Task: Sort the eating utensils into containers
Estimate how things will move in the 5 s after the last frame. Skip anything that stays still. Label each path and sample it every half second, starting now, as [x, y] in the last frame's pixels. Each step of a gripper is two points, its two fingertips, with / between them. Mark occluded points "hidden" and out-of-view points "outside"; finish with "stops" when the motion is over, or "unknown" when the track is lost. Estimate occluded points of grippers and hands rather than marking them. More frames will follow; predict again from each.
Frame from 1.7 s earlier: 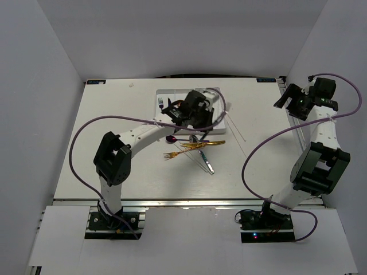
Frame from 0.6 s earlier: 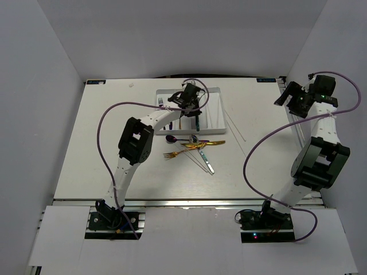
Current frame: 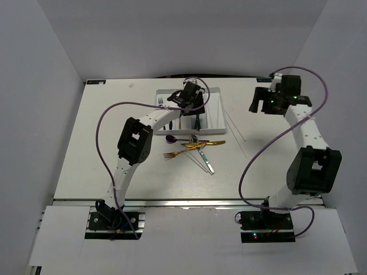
silver spoon with teal handle: [202, 154] [202, 154] [202, 154] [201, 153] [207, 150] [217, 166] [198, 162] [197, 133] [198, 103] [203, 104] [202, 109]
gold fork: [185, 151] [185, 151] [185, 151] [185, 151] [185, 151] [184, 160] stops
gold knife: [203, 144] [203, 144] [203, 144] [203, 144] [206, 143] [215, 153] stops
robot's left gripper: [192, 112]/[203, 111] [132, 67]/[145, 61] [108, 97]/[121, 91] [101, 100]/[115, 93] [101, 102]/[115, 95] [104, 102]/[118, 96] [106, 103]/[120, 96] [104, 100]/[118, 93] stops
robot's right gripper: [250, 109]/[267, 110] [218, 146]/[222, 144] [203, 158]/[209, 155] [200, 158]/[204, 156] [209, 153]/[209, 152] [220, 167]/[221, 166] [203, 164]/[203, 164] [195, 125]/[196, 124] [198, 105]/[199, 105] [203, 107]/[204, 107] [195, 108]/[205, 109]

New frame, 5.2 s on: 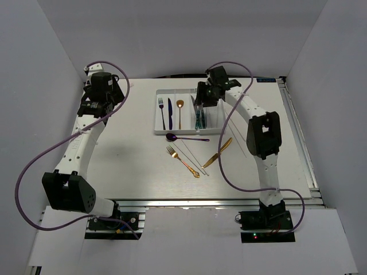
gold fork: [183, 162] [183, 162] [183, 162] [182, 163] [187, 113] [187, 100] [186, 108] [185, 113] stops
robot's left gripper: [102, 101]/[117, 94] [94, 100]/[109, 93] [87, 104]/[103, 97] [84, 106]/[100, 99] [87, 104]/[103, 97] [86, 102]/[102, 95] [84, 104]/[101, 98] [84, 105]/[101, 99] [104, 102]/[123, 101] [112, 102]/[130, 103] [113, 105]/[131, 105]
robot's right gripper: [194, 105]/[203, 106] [182, 164]/[185, 159] [183, 166]/[186, 161] [183, 163]/[183, 163] [177, 118]/[177, 118] [188, 105]/[188, 105] [185, 108]/[185, 108] [178, 111]/[184, 111] [207, 122]/[207, 107] [223, 144]/[216, 135] [225, 146]/[219, 140]

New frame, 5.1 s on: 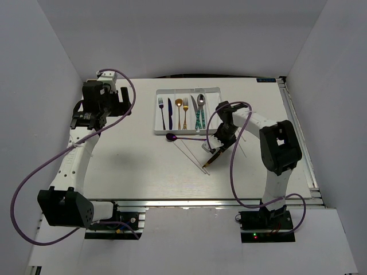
gold knife: [217, 152] [218, 153] [217, 152] [210, 143] [189, 117] [183, 105] [184, 106] [185, 111] stops
robot's left gripper: [113, 105]/[131, 105] [112, 106]/[130, 105] [111, 106]/[129, 105] [111, 105]/[129, 104] [108, 105]/[126, 103] [102, 104]/[121, 103] [99, 105]/[118, 103] [96, 104]/[116, 102] stops
robot's right gripper: [226, 147]/[220, 141] [227, 148]/[226, 147] [227, 149]/[226, 148] [218, 142]/[217, 140] [191, 125]/[192, 124] [182, 113]/[183, 114] [183, 112]/[185, 113] [179, 112]/[187, 114] [178, 125]/[180, 123] [192, 137]/[194, 134] [191, 140]/[192, 136]

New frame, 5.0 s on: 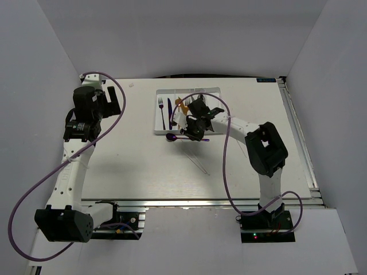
robot's left gripper: [95, 106]/[115, 103] [95, 106]/[115, 103] [95, 107]/[115, 104] [101, 112]/[118, 108] [142, 150]/[149, 146] [155, 141]/[161, 138] [160, 137]/[164, 134] [165, 138]/[168, 136] [168, 135]/[168, 135] [166, 120]/[166, 120] [168, 127]/[168, 127]
robot's right gripper: [191, 140]/[192, 136] [190, 142]/[191, 138] [187, 143]/[188, 137] [186, 141]/[187, 136] [194, 122]/[198, 116] [211, 116]/[215, 111] [216, 115]/[221, 110] [218, 115]/[223, 110] [219, 114]/[224, 110] [209, 120]/[217, 111] [187, 135]/[190, 125]

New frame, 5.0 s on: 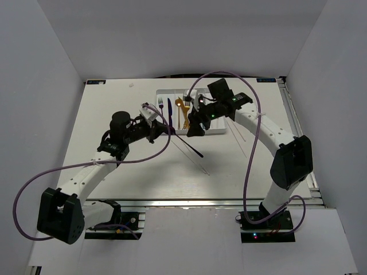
purple spoon: [185, 142] [183, 140] [182, 141] [180, 137] [173, 107] [169, 108] [163, 113] stops
robot's left gripper: [168, 127]/[168, 127] [166, 127]/[166, 127] [166, 127]/[166, 127] [151, 117]/[166, 126] [112, 111]/[131, 107] [109, 121]/[127, 116] [106, 122]/[125, 117] [105, 124]/[124, 120] [97, 130]/[117, 125] [92, 134]/[113, 129] [92, 135]/[112, 130]
robot's right gripper: [187, 135]/[190, 125] [187, 150]/[190, 142] [182, 146]/[184, 140] [180, 143]/[180, 143] [171, 107]/[171, 107] [167, 112]/[167, 112] [167, 111]/[171, 111] [208, 141]/[210, 139] [209, 154]/[213, 151] [194, 153]/[199, 150] [194, 156]/[199, 153]

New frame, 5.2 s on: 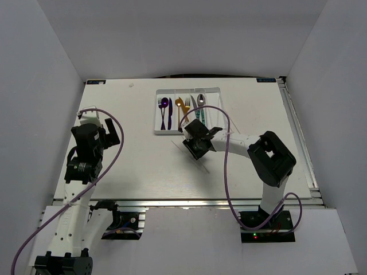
thin silver chopstick: [194, 155] [196, 156] [196, 133] [203, 116] [210, 108] [211, 111] stops
robot's right gripper: [194, 157]/[198, 153] [197, 158]/[197, 158] [195, 137]/[195, 137] [211, 102]/[211, 102] [210, 108]/[210, 108] [207, 112]/[214, 111] [180, 142]/[185, 137] [184, 164]/[189, 159] [189, 160]/[194, 156] [192, 160]/[192, 160] [195, 153]/[195, 153]

